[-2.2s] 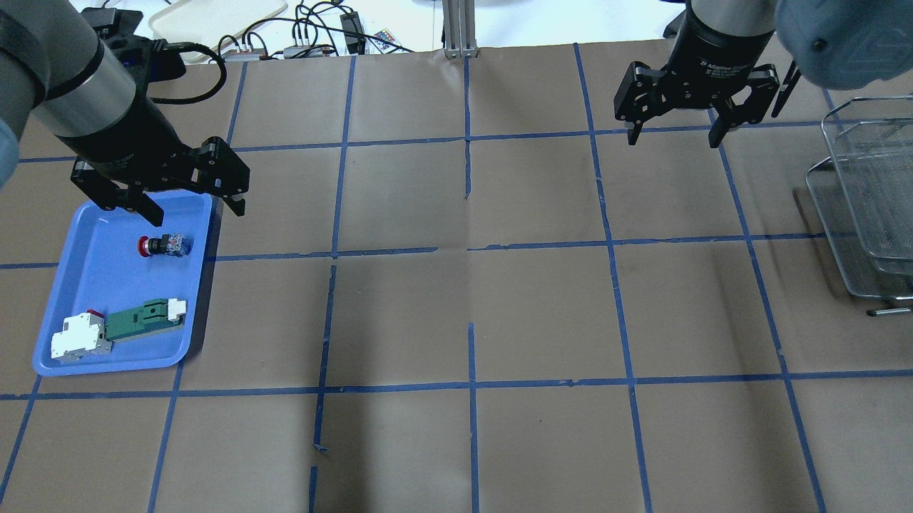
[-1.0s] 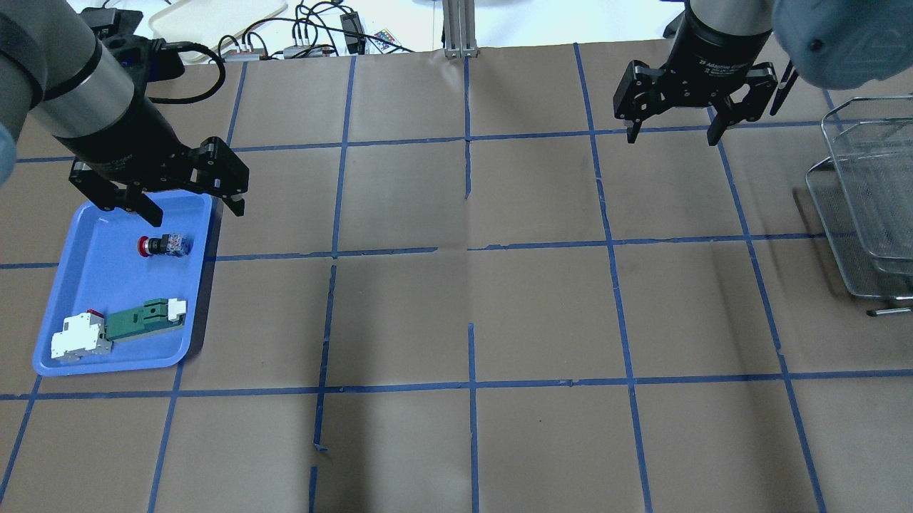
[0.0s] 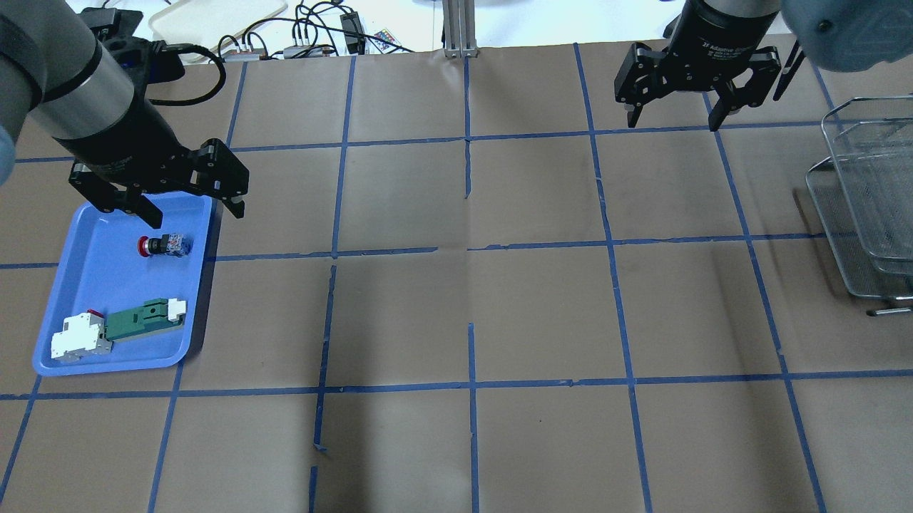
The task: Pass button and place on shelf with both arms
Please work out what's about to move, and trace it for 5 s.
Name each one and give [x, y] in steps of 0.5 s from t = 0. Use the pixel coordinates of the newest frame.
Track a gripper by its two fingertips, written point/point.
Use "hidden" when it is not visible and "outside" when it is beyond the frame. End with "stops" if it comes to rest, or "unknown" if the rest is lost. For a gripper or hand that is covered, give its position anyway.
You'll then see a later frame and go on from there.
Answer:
robot's left gripper: [164, 222]/[239, 212] [112, 221]/[186, 202] [20, 243]/[85, 207] [16, 261]/[60, 213] [68, 247]/[91, 198] [100, 250]/[115, 202] [123, 255]/[134, 210] [133, 264]/[142, 220] [140, 271]/[148, 227] [144, 274]/[153, 231] [144, 276]/[153, 233]

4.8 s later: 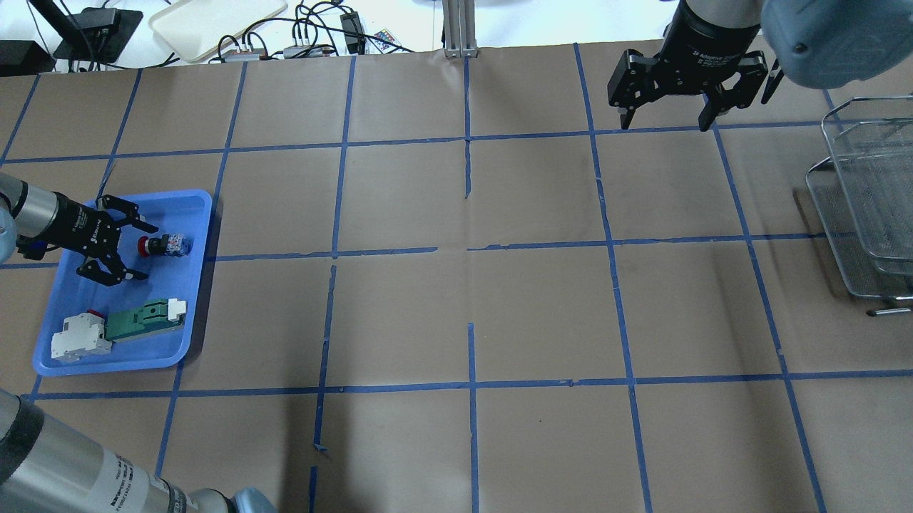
red push button: [164, 245] [164, 245] [164, 245] [163, 246] [171, 242] [229, 209] [286, 176] [364, 163] [442, 158] [495, 153] [522, 160]
robot's left gripper: [145, 275]/[154, 233] [142, 277]/[151, 234] [142, 277]/[151, 235] [148, 266]/[152, 246] [149, 261]/[153, 242] [162, 227]/[167, 207] [250, 184]/[259, 162] [351, 179]/[361, 156] [419, 176]/[427, 152] [472, 175]/[479, 149] [500, 185]/[508, 158]
robot's right gripper: [628, 124]/[700, 124] [627, 124]/[700, 124] [627, 124]/[699, 125] [627, 124]/[699, 125] [626, 125]/[698, 126] [624, 127]/[695, 124] [615, 131]/[677, 113] [628, 145]/[670, 105] [633, 168]/[643, 116] [608, 168]/[599, 111] [581, 175]/[573, 116]

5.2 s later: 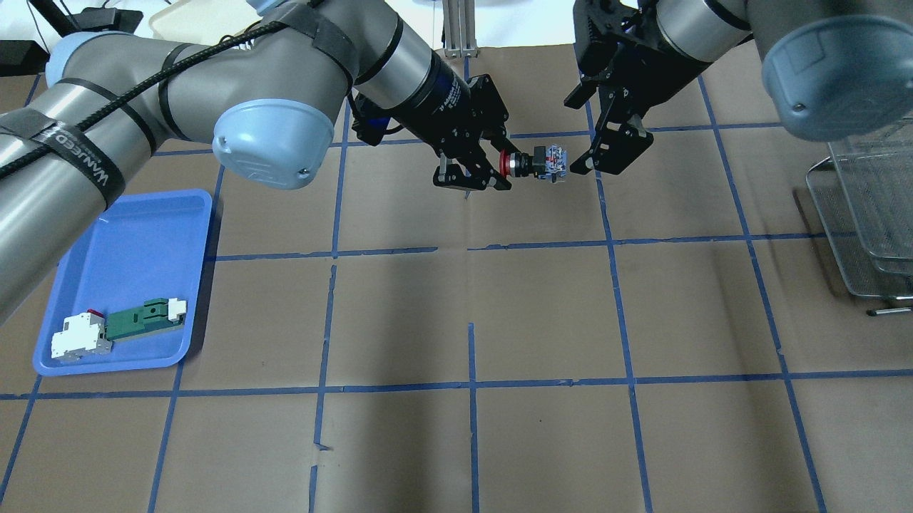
red push button: [534, 164] [536, 164] [537, 161] [538, 159] [539, 156] [539, 152] [540, 152] [559, 152] [661, 151] [795, 159] [885, 175]
robot's left gripper: [505, 186]/[514, 159] [508, 187]/[516, 160] [508, 186]/[517, 159] [509, 185]/[517, 157] [510, 182]/[518, 154] [511, 181]/[519, 152] [515, 178]/[523, 145] [481, 177]/[498, 119] [336, 167]/[367, 117] [172, 176]/[232, 140] [108, 191]/[186, 163]
robot's right gripper: [576, 171]/[570, 111] [565, 177]/[560, 116] [565, 184]/[561, 123] [561, 198]/[556, 137] [557, 192]/[553, 145] [554, 179]/[551, 152] [553, 179]/[551, 151] [562, 180]/[560, 153] [660, 169]/[658, 144] [821, 173]/[814, 149] [910, 187]/[902, 163]

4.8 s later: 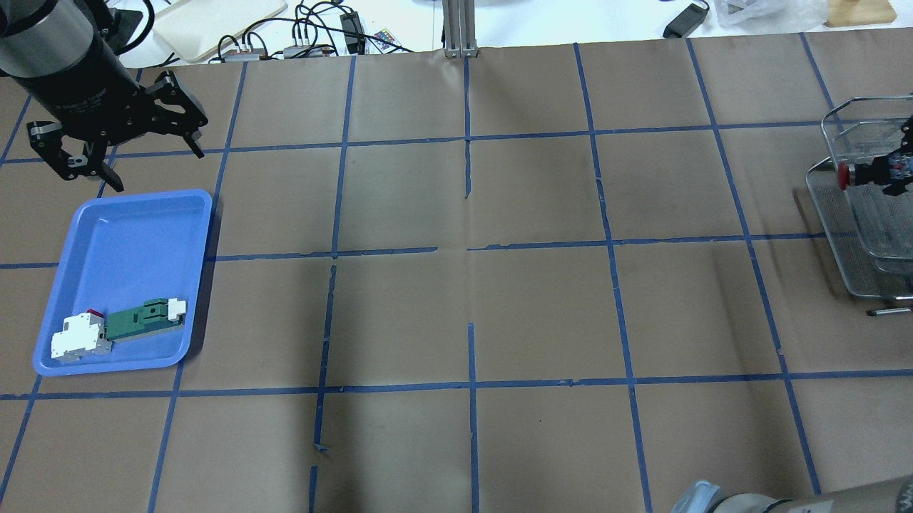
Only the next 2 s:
red push button: [874, 171] [899, 183] [906, 197] stops
robot's left gripper: [124, 184]/[197, 153] [120, 193]/[201, 175] [159, 198]/[237, 186] [164, 222]/[240, 214] [161, 223]/[238, 217]
robot's right gripper: [891, 184]/[884, 159] outside outside outside [759, 176]/[775, 125]

